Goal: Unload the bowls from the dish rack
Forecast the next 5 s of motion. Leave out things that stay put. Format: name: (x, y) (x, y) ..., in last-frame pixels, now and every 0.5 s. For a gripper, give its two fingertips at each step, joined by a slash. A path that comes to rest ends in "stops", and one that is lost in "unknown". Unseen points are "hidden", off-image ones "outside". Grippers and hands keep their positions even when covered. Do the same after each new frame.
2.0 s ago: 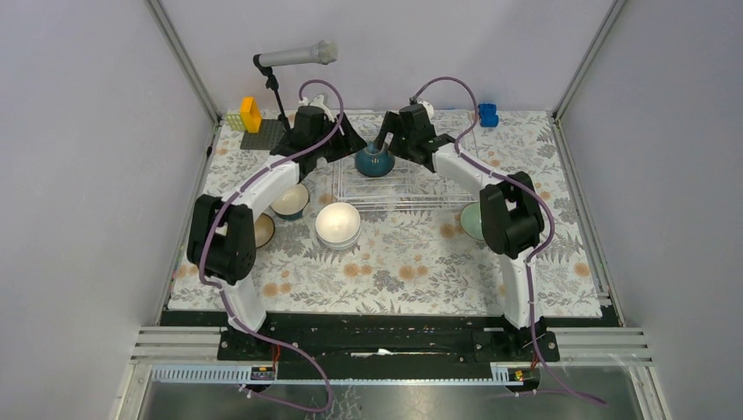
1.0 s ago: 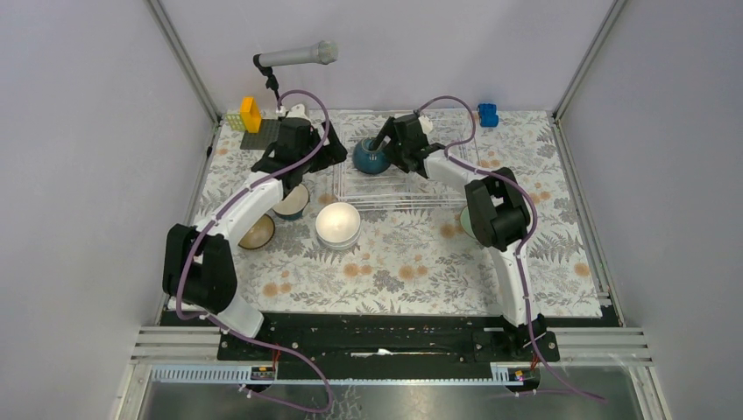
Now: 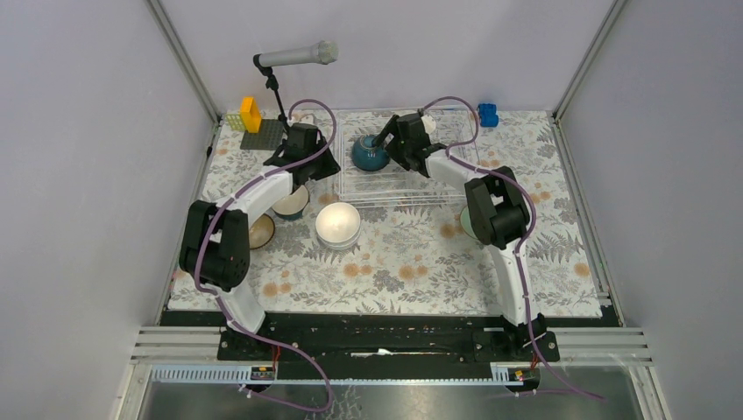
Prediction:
blue bowl with brown interior: (370, 153) (366, 154) (364, 153) (363, 151) (367, 152) (379, 153) (399, 151) (391, 155) (387, 160) stops
robot's right gripper: (374, 142)/(394, 158) (367, 144)/(388, 161) (366, 142)/(385, 159) (364, 142)/(381, 158) (370, 141)/(389, 154) (376, 141)/(399, 147) (391, 140)/(417, 136) (378, 157)/(404, 143) (369, 162)/(393, 147) (383, 154)/(403, 149) (400, 148)/(416, 149)

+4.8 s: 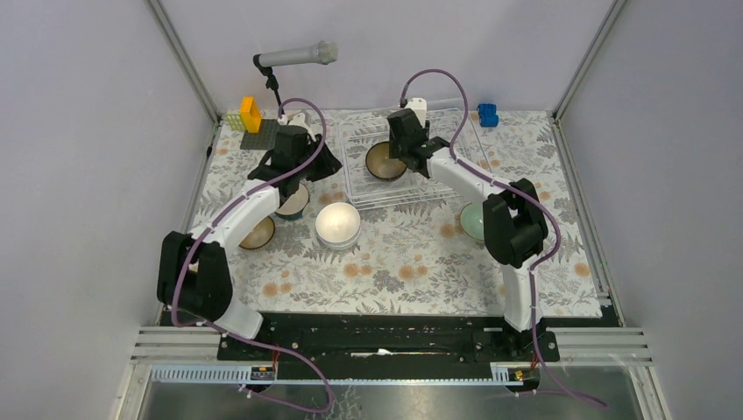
blue bowl with brown interior: (385, 161) (387, 161) (387, 159) (394, 145) (404, 163) (411, 202) (413, 218) (426, 211) (466, 205) (479, 215) (483, 217)
robot's left gripper: (334, 167)/(341, 164) (332, 171)/(340, 168) (330, 175)/(338, 172) (325, 175)/(333, 171) (317, 183)/(326, 180) (316, 194)/(326, 190) (319, 210)/(330, 204) stops
robot's right gripper: (398, 148)/(416, 148) (401, 154)/(416, 156) (408, 159)/(408, 159) (418, 140)/(418, 140) (425, 159)/(425, 159) (441, 217)/(441, 217) (434, 217)/(434, 217) (444, 212)/(444, 212) (495, 204)/(495, 204) (503, 220)/(504, 220) (497, 207)/(515, 213)

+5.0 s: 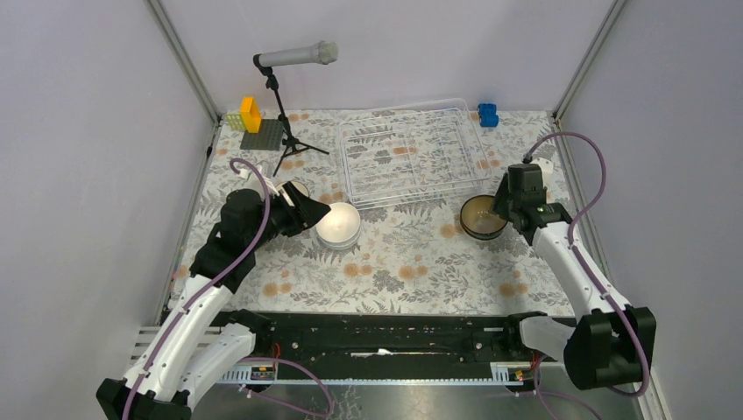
robot's left gripper: (316, 212)/(329, 206) (315, 212)/(328, 206) (315, 212)/(328, 206) (315, 212)/(329, 205) (315, 212)/(329, 206) (312, 211)/(327, 204) (274, 204)/(300, 190) (262, 200)/(293, 189) (255, 196)/(287, 187) (256, 201)/(286, 196) (262, 199)/(292, 196)
robot's right gripper: (497, 205)/(516, 212) (502, 201)/(516, 207) (502, 211)/(511, 214) (497, 218)/(511, 223) (490, 221)/(505, 227) (485, 217)/(514, 229) (504, 184)/(538, 196) (510, 184)/(542, 196) (489, 202)/(521, 206) (486, 204)/(517, 207) (483, 200)/(514, 202)

